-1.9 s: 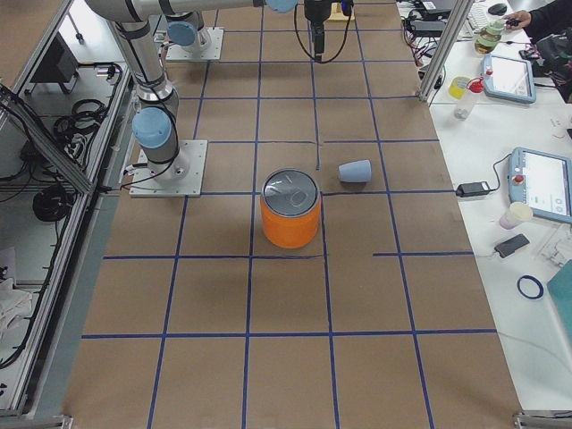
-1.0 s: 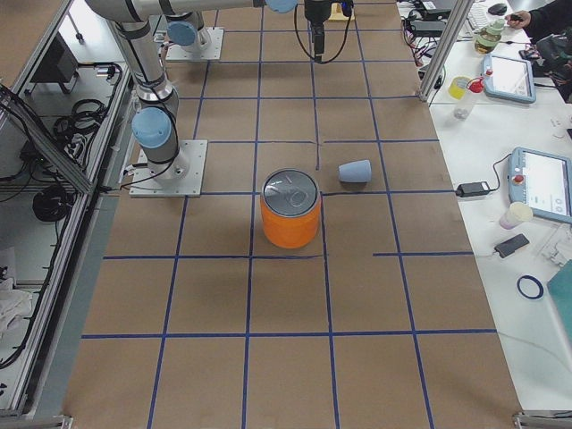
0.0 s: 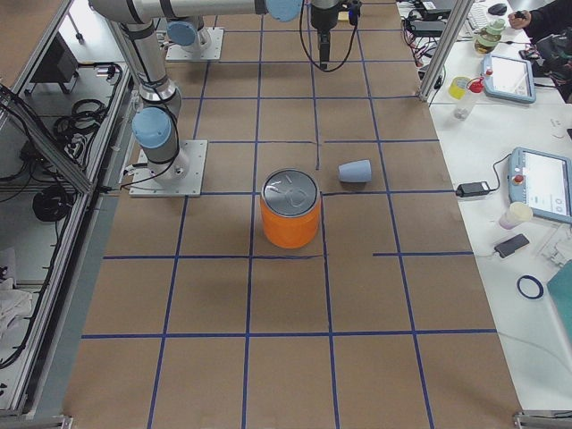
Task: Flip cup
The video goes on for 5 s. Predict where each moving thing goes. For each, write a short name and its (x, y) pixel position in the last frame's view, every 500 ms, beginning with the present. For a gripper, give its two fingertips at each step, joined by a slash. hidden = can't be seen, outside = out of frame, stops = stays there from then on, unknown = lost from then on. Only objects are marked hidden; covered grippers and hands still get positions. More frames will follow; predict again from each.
light blue cup: (355, 172) (355, 172) (355, 172) (355, 172) (349, 142) (343, 110) (336, 88) (329, 77) (326, 79) stops
left gripper: (324, 71)/(324, 63) (348, 115)/(347, 105) (360, 162)/(359, 150) (357, 180)/(355, 165) (355, 148)/(346, 137) (352, 115)/(337, 106) (347, 89)/(328, 84) (339, 74)/(320, 73) (336, 76)/(317, 75) (334, 77)/(313, 77) (336, 70)/(314, 68)

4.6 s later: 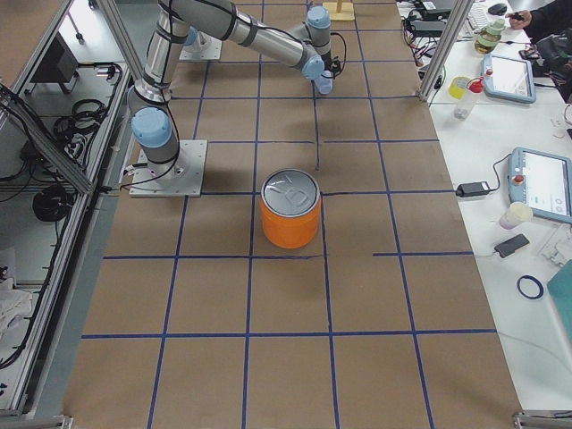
light blue cup: (323, 80) (322, 80) (322, 79) (322, 79) (322, 79) (322, 79) (322, 79) (322, 79) (323, 80) (328, 70) (332, 54)
left gripper: (333, 78)/(313, 78) (336, 69)/(314, 67) (339, 60)/(315, 56) (338, 53)/(315, 48) (327, 56)/(313, 50) (316, 59)/(311, 51) (313, 60)/(311, 52) stops
right gripper: outside outside outside outside outside (325, 61)/(325, 55) (325, 63)/(325, 58) (325, 67)/(325, 62) (324, 70)/(324, 66) (329, 63)/(329, 58) (334, 49)/(334, 44)

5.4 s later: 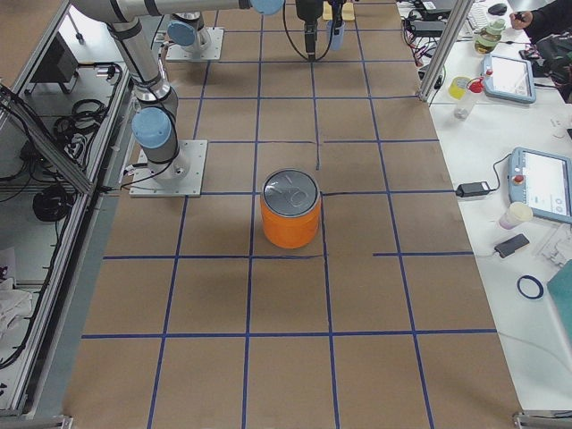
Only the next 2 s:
right gripper: (337, 34)/(337, 30) (342, 33)/(342, 30) (344, 35)/(344, 31) (342, 35)/(342, 31) (338, 21)/(338, 17)

